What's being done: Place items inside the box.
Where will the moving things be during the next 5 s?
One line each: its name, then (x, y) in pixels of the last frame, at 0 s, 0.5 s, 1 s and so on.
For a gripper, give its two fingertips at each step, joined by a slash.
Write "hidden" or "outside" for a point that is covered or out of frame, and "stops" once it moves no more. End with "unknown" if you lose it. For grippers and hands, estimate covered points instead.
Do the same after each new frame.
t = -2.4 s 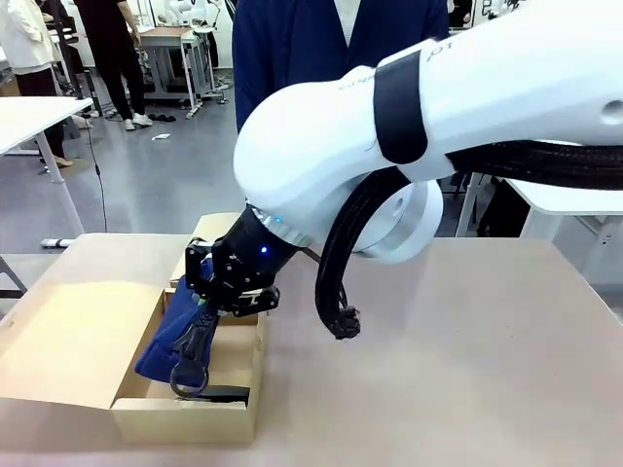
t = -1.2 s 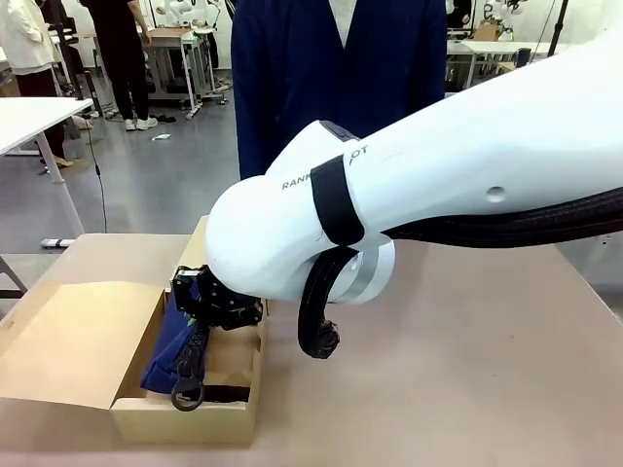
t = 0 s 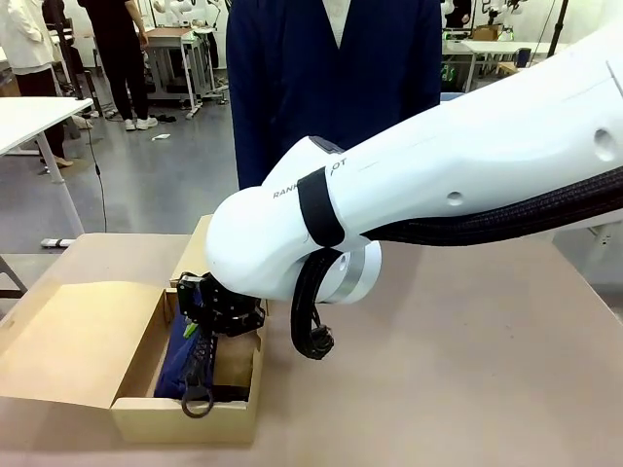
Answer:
robot's left gripper: outside outside outside outside outside outside outside outside outside (19, 277)/(35, 245) (23, 269)/(42, 244)
robot's right gripper: (217, 344)/(177, 324) (217, 344)/(179, 325) (231, 332)/(181, 300) (402, 322)/(374, 262) (546, 320)/(553, 257) (554, 326)/(570, 268) (552, 323)/(566, 263) stops

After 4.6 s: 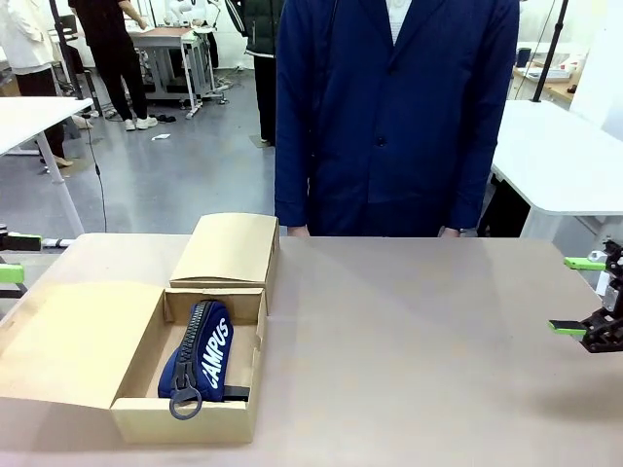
cardboard box with hinged lid: (136, 359) (136, 359) (136, 359) (136, 359) (136, 354) (136, 347) (146, 337) (187, 346) (193, 360) (192, 364) (193, 358)
robot's left gripper: (20, 278)/(36, 246) (23, 281)/(44, 251) outside/(0, 285) outside (34, 352)/(48, 321) (43, 348)/(68, 314) (40, 318)/(74, 281) (150, 278)/(170, 247) (251, 318)/(253, 284) (261, 330)/(262, 293) (222, 279)/(225, 246)

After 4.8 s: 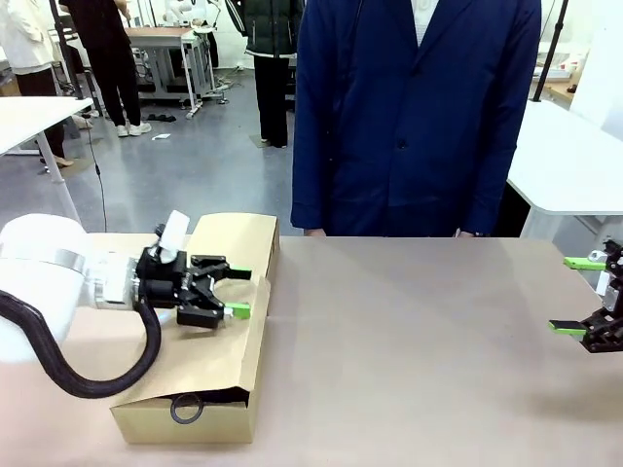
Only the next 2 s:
robot's left gripper: (250, 310)/(251, 274) (127, 260)/(143, 236) outside/(0, 313) outside/(8, 306) outside/(2, 311)

